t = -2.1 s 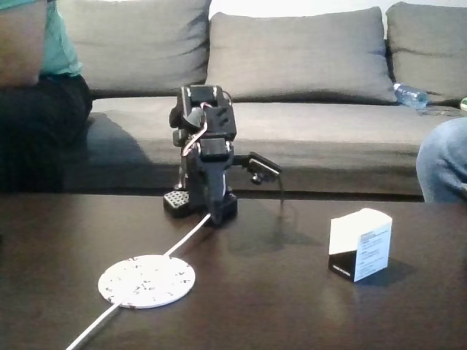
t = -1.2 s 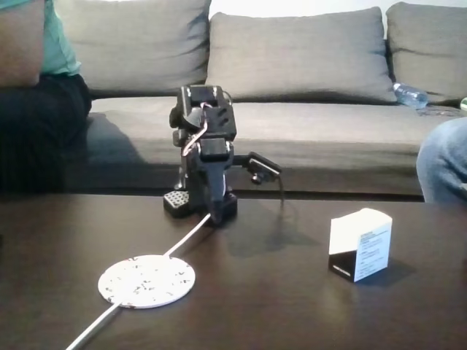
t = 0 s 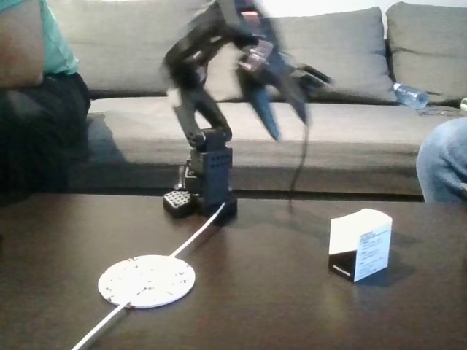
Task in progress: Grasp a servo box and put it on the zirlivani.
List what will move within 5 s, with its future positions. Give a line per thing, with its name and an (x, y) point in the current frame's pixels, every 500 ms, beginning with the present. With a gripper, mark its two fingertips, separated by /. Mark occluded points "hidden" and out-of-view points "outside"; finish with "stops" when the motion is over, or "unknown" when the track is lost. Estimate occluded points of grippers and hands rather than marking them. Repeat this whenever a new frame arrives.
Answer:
white and black servo box: (360, 244) (360, 244) (360, 244) (360, 244) (360, 244) (354, 242) (329, 236) (291, 230) (225, 226) (158, 222) (146, 229)
gripper: (280, 141)/(306, 128) (299, 168)/(332, 177) (326, 185)/(364, 195) (330, 201)/(369, 217) (333, 216)/(372, 235) (336, 226)/(373, 246) (337, 227)/(360, 239) (280, 217)/(294, 225) (177, 213)/(173, 225) (144, 201)/(134, 214) (145, 224)/(135, 239)

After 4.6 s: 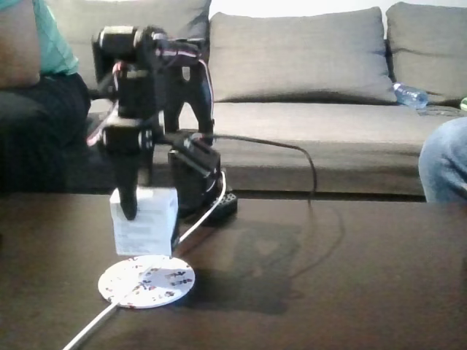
white and black servo box: (145, 221) (146, 231) (147, 240) (148, 246) (150, 249) (149, 248) (145, 247) stops
gripper: (145, 206)/(134, 220) (145, 225)/(135, 241) (145, 226)/(135, 241) (145, 225)/(134, 244) (145, 225)/(131, 247) (145, 222)/(130, 245) (150, 205)/(136, 230) (146, 195)/(131, 213) (197, 182)/(197, 182) (195, 231)/(195, 231) (183, 223)/(183, 223)

